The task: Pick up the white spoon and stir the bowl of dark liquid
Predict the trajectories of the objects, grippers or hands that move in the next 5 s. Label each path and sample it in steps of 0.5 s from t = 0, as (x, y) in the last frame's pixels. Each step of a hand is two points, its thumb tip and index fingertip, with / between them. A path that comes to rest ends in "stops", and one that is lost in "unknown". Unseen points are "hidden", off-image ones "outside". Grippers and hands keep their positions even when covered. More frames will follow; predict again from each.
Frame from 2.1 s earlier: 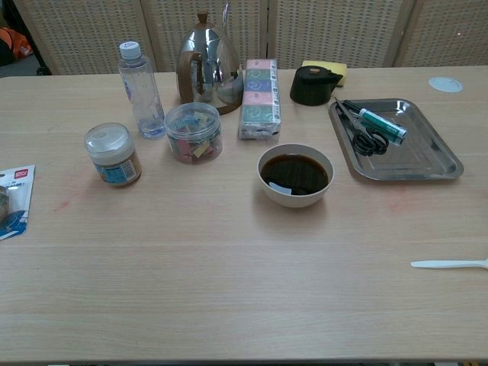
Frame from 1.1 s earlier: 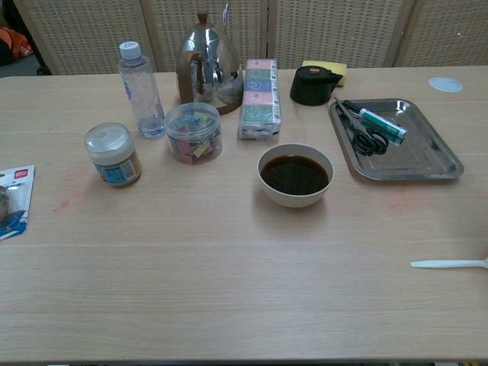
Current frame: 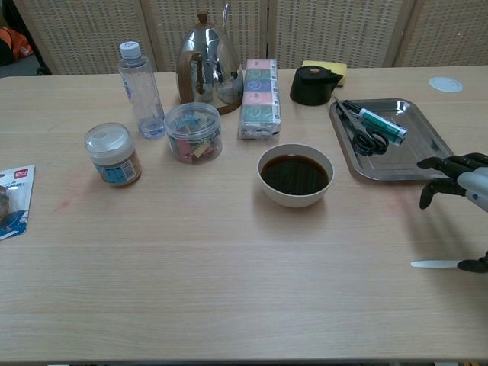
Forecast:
white plastic spoon: (462, 264) (462, 264) (462, 264) (462, 264) (462, 264) (462, 264) (460, 260) (455, 244) (422, 193) (370, 119) (306, 110)
right robot hand: (459, 265)/(422, 207) (441, 270)/(419, 226) (420, 267)/(408, 239) (414, 264)/(405, 246) (418, 267)/(410, 252) (423, 269)/(414, 255) (426, 270)/(419, 258) (424, 257)/(418, 249) (394, 195)/(388, 187) (347, 102)/(340, 95) (280, 84)/(275, 78)

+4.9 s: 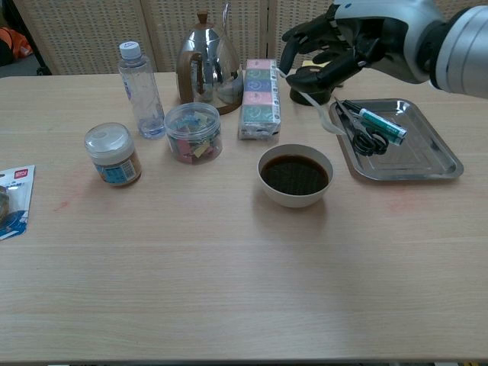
white plastic spoon: (314, 105) (275, 129) (282, 153) (284, 156) (292, 152) (298, 151) (285, 152) (297, 154) (279, 160) (291, 146) (302, 154)
right robot hand: (288, 79)/(283, 73) (249, 104)/(246, 98) (255, 130)/(252, 125) (260, 133)/(257, 128) (271, 127)/(269, 121) (282, 126)/(278, 120) (267, 126)/(265, 120) (279, 124)/(277, 118) (262, 133)/(259, 127) (275, 116)/(273, 110) (289, 125)/(286, 119)

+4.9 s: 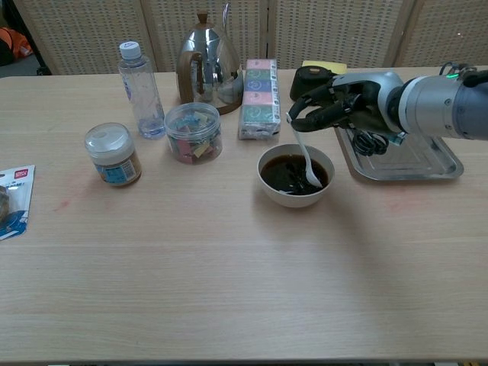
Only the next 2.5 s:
white plastic spoon: (306, 153) (285, 159) (288, 144) (309, 145) (304, 154) (299, 155)
right robot hand: (293, 124)/(291, 117) (272, 131)/(270, 124) (277, 112)/(276, 106) (300, 113)/(298, 106) (293, 125)/(291, 118) (292, 126)/(285, 121)

